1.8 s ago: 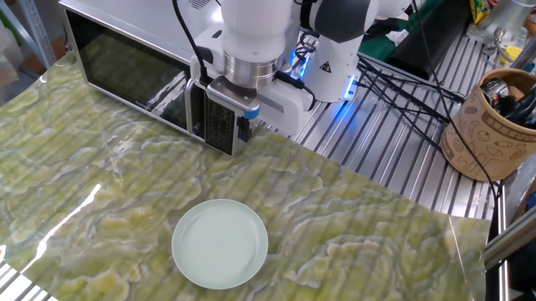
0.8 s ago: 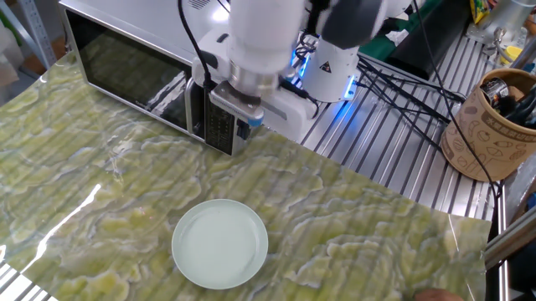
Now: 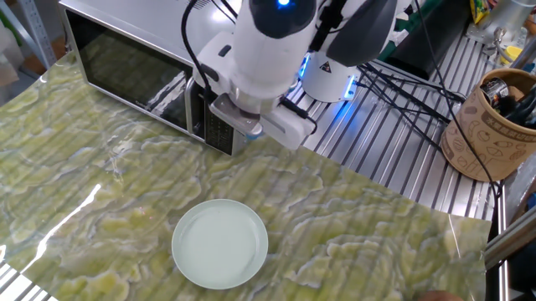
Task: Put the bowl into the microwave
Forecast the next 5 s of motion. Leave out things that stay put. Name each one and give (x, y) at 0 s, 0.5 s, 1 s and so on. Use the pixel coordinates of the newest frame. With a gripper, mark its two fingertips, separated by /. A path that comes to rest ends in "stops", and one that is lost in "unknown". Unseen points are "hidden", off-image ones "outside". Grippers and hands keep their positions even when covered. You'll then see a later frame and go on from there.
gripper: (242, 130)/(242, 130) (239, 130)/(239, 130) (239, 132)/(239, 132) (237, 130)/(237, 130) (236, 130)/(236, 130) (215, 136)/(215, 136) (200, 138)/(200, 138) (196, 136)/(196, 136) (189, 132)/(189, 132) (189, 131)/(189, 131) (186, 128)/(186, 128)

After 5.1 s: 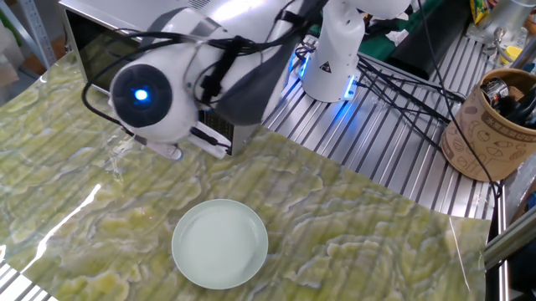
gripper: (185, 128)/(185, 128) (187, 129)/(187, 129) (188, 128)/(188, 128) (189, 120)/(189, 120) (179, 109)/(179, 109) (178, 107)/(178, 107) (180, 111)/(180, 111) (185, 110)/(185, 110) stops

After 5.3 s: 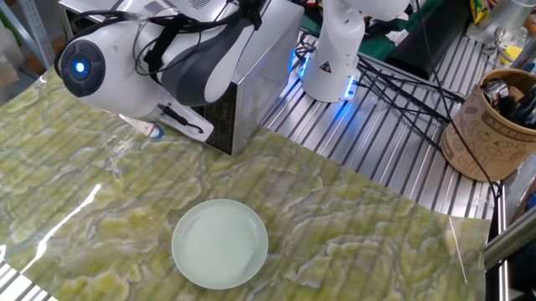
gripper: (185, 110)/(188, 113) (172, 100)/(203, 120) (172, 100)/(204, 118) stops

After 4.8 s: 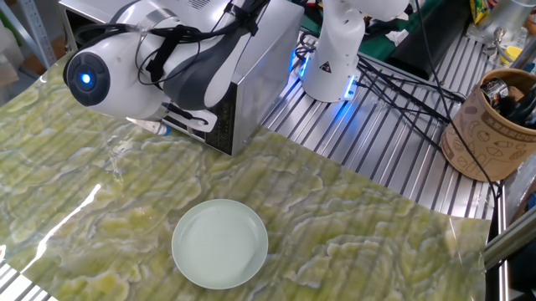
microwave door: (137, 74) (137, 74) (136, 74) (131, 79) (127, 84) stops
gripper: (172, 97)/(204, 114) (173, 98)/(202, 113) (179, 111)/(182, 112) (169, 118)/(172, 120) (157, 123)/(160, 125) (154, 125)/(158, 126) (153, 125)/(157, 127) (153, 125)/(157, 127) (153, 125)/(157, 127) (135, 115)/(168, 136) (128, 107)/(163, 132)

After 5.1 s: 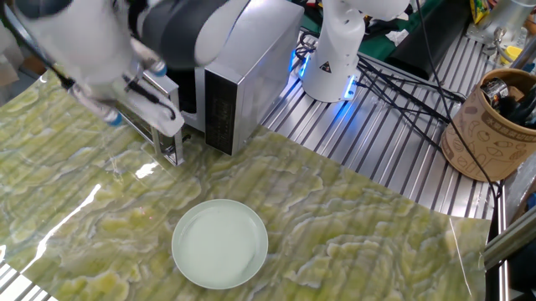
microwave door: (124, 85) (124, 85) (124, 85) (124, 85) (124, 85) (121, 87) (117, 89) (110, 92) (102, 96) (92, 100) (88, 102)
gripper: (129, 104)/(163, 129) (147, 91)/(176, 122) (168, 88)/(190, 122) (175, 88)/(196, 123) (189, 82)/(208, 119) (176, 89)/(196, 125) (170, 91)/(189, 128) (156, 93)/(176, 130) (126, 95)/(148, 132) (106, 92)/(129, 129) (100, 91)/(124, 127)

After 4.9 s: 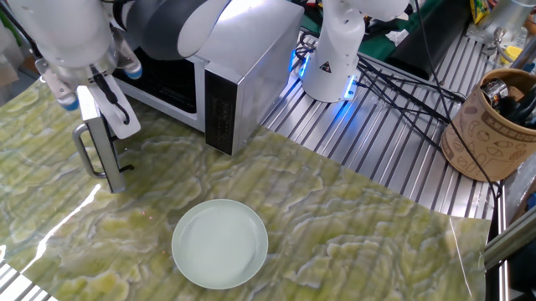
microwave door: (89, 101) (83, 104) (79, 105) (77, 106) (75, 106) (76, 106) (77, 105) (76, 106) (73, 107) stops
gripper: (100, 91)/(124, 127) (93, 92)/(118, 127) (80, 90)/(105, 126) (76, 90)/(103, 125) (72, 90)/(99, 122) (78, 90)/(99, 124) (81, 89)/(100, 123) (78, 88)/(99, 123) (74, 89)/(99, 123) (70, 90)/(99, 123) (70, 91)/(100, 122)

